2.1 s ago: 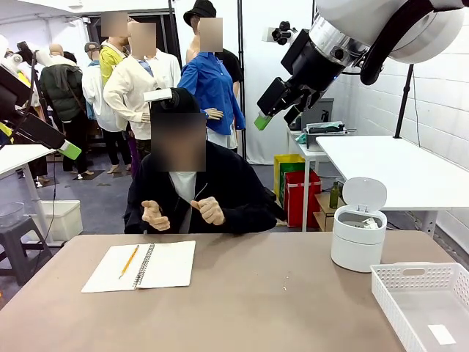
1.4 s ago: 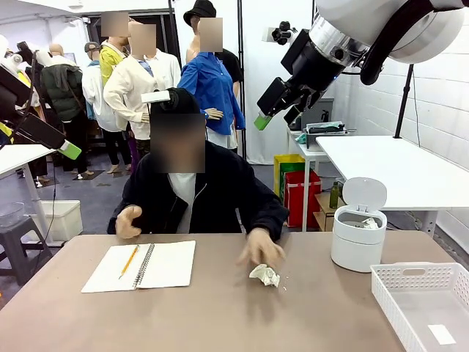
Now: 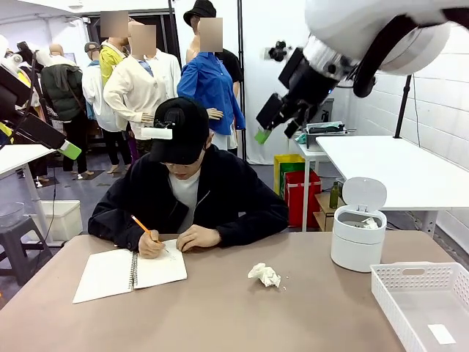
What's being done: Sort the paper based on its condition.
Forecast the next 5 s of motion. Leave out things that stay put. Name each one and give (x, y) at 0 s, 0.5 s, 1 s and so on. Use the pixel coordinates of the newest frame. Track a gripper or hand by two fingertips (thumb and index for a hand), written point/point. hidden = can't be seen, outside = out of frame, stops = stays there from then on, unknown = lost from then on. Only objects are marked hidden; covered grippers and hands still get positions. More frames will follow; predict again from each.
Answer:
robot's right gripper: (286, 137)/(259, 141) (288, 176)/(260, 183) (285, 194)/(258, 202) (282, 226)/(255, 237) (277, 247)/(253, 262) (274, 255)/(250, 270) (277, 261)/(255, 277) (277, 267)/(257, 286) (276, 272)/(256, 290) (274, 273)/(256, 289) (270, 277)/(261, 284)

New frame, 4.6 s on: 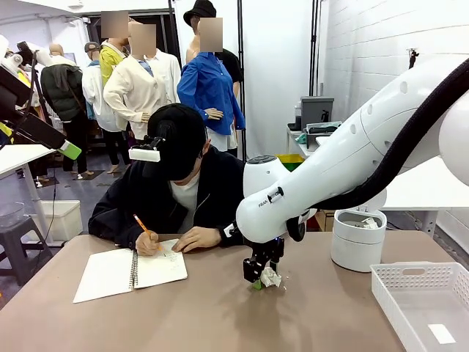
crumpled white paper ball: (266, 276) (268, 275) (282, 249) (323, 205) (344, 197) (352, 204) (360, 211) (361, 211) (359, 215) stops
white notebook page: (160, 263) (160, 263) (160, 263) (160, 263) (160, 263) (160, 263) (160, 263) (160, 263) (170, 267) (176, 267) (176, 264)
spiral notebook: (133, 271) (133, 271) (133, 271) (133, 271) (133, 271) (133, 271) (133, 271) (133, 270) (146, 269) (152, 269) (152, 269)
orange pencil: (149, 234) (153, 234) (155, 234) (154, 233) (152, 233) (151, 234) (149, 234) (128, 235) (126, 257) (128, 268) (128, 268)
hand on the left: (155, 238)/(159, 246) (160, 237)/(163, 245) (162, 237)/(165, 244) (160, 237)/(164, 244) (159, 237)/(162, 244) (157, 237)/(161, 245) (156, 238)/(159, 246) (131, 238)/(124, 246) (138, 248)/(128, 264) (147, 256)/(138, 273) (152, 260)/(144, 274)
hand on the right: (179, 241)/(174, 250) (179, 241)/(174, 250) (179, 241)/(174, 250) (179, 241)/(174, 250) (179, 241)/(174, 250) (179, 241)/(174, 250) (179, 241)/(174, 250) (182, 236)/(172, 249) (170, 264)/(169, 282) (168, 271)/(170, 286) (176, 257)/(174, 266)
robot's right gripper: (273, 274)/(257, 289) (271, 277)/(262, 284) (282, 247)/(273, 254) (332, 204)/(324, 211) (356, 185)/(350, 192) (361, 195)/(354, 202) (362, 206)/(354, 213) (362, 206)/(354, 213) (364, 199)/(348, 213) (351, 190)/(332, 206) (322, 188)/(302, 203)

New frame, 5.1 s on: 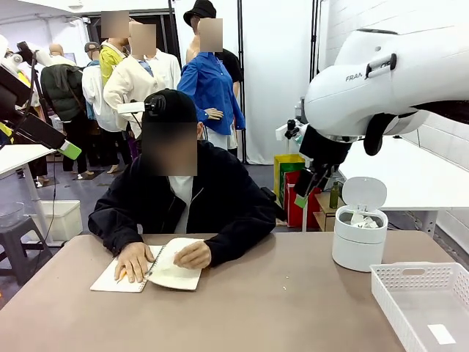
white notebook page: (177, 263) (175, 264) (175, 267) (174, 263) (173, 258) (174, 257) (176, 260) (177, 263) (178, 265) (183, 262) (183, 251)
hand on the left: (153, 260)/(146, 274) (143, 260)/(141, 282) (140, 274)/(149, 288) (143, 266)/(148, 279) (146, 258)/(146, 270) (154, 250)/(150, 262) (162, 244)/(158, 259) (161, 245)/(158, 259) (164, 244)/(156, 260) (165, 244)/(157, 260) (161, 242)/(156, 257)
hand on the right: (178, 254)/(174, 262) (176, 261)/(170, 268) (174, 262)/(169, 265) (180, 245)/(178, 259) (186, 227)/(187, 252) (189, 222)/(184, 244) (187, 230)/(175, 239) (187, 233)/(179, 241) (193, 238)/(185, 246) (203, 236)/(195, 244) (204, 228)/(195, 233)
robot's right gripper: (320, 190)/(300, 205) (326, 187)/(305, 201) (326, 187)/(305, 201) (301, 169)/(278, 181) (279, 137)/(253, 145) (268, 116)/(242, 123) stops

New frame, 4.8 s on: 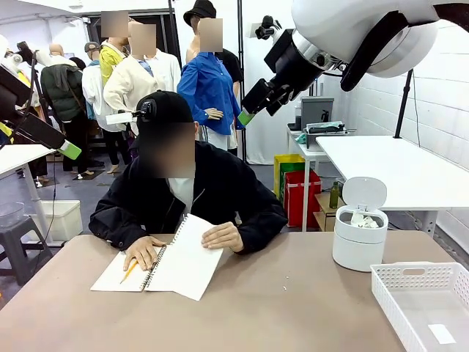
white notebook page: (188, 257) (175, 242) (169, 232) (159, 228) hidden hidden hidden hidden (270, 277) (277, 280) (277, 280)
hand on the left: (165, 244)/(157, 260) (155, 238)/(155, 253) (152, 234)/(158, 244) (150, 224)/(152, 238) (152, 226)/(158, 239) (156, 231)/(169, 241) (156, 237)/(176, 242) (146, 240)/(169, 237) (146, 229)/(163, 227) (116, 232)/(133, 232) (117, 229)/(133, 227)
hand on the right: (210, 230)/(202, 236) (193, 225)/(185, 229) (184, 222)/(175, 225) (174, 223)/(162, 212) (169, 220)/(162, 211) (166, 215)/(166, 214) (168, 213)/(173, 215) (198, 234)/(211, 231) (245, 273)/(270, 275) (192, 247)/(193, 256) (194, 248)/(195, 257)

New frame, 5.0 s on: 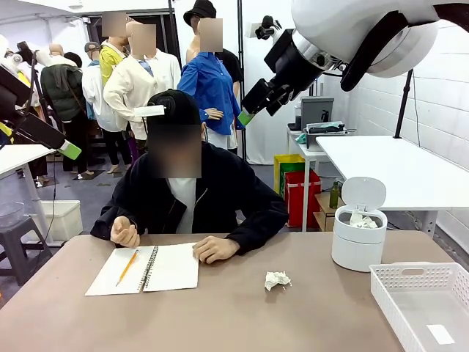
spiral notebook: (148, 269) (145, 268) (136, 266) (128, 263) stops
orange pencil: (128, 268) (126, 235) (135, 216) (150, 233) (152, 236) (152, 238) (152, 239) (152, 239) (151, 239) (147, 240) (149, 236)
hand on the left: (117, 229)/(133, 227) (117, 221)/(127, 225) (134, 215)/(145, 221) (155, 232)/(162, 243) (158, 238)/(163, 246) (159, 240)/(163, 249) (160, 241)/(164, 249) (159, 242)/(163, 250) (158, 242)/(162, 251) (153, 243)/(158, 251) (155, 238)/(161, 247)
hand on the right: (194, 248)/(195, 257) (193, 251)/(191, 266) (186, 248)/(181, 266) (182, 243)/(174, 258) (181, 244)/(174, 254) stops
robot's right gripper: (268, 114)/(242, 122) (269, 130)/(245, 140) (267, 173)/(244, 183) (270, 210)/(245, 221) (280, 252)/(254, 266) (292, 266)/(266, 281) (291, 266)/(265, 280) (286, 272)/(258, 285) (288, 276)/(261, 288) (285, 279)/(258, 289) (284, 279)/(257, 289)

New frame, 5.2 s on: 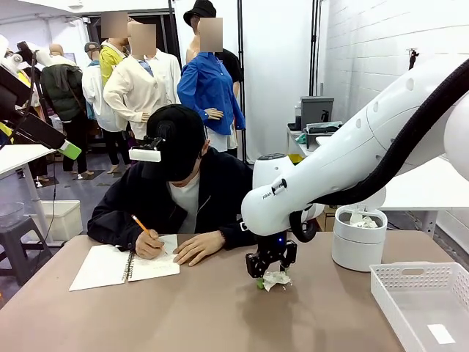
white notebook page: (276, 279) (288, 257) (300, 234) (314, 219) (333, 215) (352, 212) (365, 212) (369, 216) (369, 216) (370, 219) (370, 221)
robot's right gripper: (282, 279)/(260, 288) (282, 284)/(273, 287) (297, 253)/(293, 255) (308, 209)/(304, 210) (333, 190)/(329, 191) (358, 201)/(354, 203) (360, 214)/(357, 216) (366, 216)/(363, 218) (367, 215)/(362, 219) (373, 209)/(354, 222) (372, 205)/(347, 221)

